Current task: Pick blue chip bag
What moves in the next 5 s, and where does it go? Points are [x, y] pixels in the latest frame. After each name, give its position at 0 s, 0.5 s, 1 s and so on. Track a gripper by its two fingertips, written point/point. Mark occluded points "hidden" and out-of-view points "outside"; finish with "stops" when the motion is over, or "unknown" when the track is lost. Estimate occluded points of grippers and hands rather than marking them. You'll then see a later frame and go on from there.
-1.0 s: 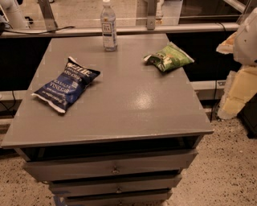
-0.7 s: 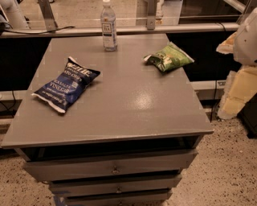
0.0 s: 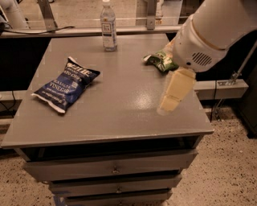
blue chip bag: [66, 85] [66, 85] [66, 85] [66, 85] [66, 85] [66, 85] [65, 84] [65, 81] [67, 76] [64, 77] [52, 71]
robot gripper with yellow fingers: [163, 113]/[163, 50] [126, 104]/[136, 44] [126, 104]/[138, 44] [107, 100]/[124, 49] [88, 97]/[111, 55] [73, 86]/[99, 52] [68, 86]/[92, 58] [68, 85]/[86, 64] [73, 78]/[80, 70] [72, 76]/[77, 70] [63, 69]/[68, 64]

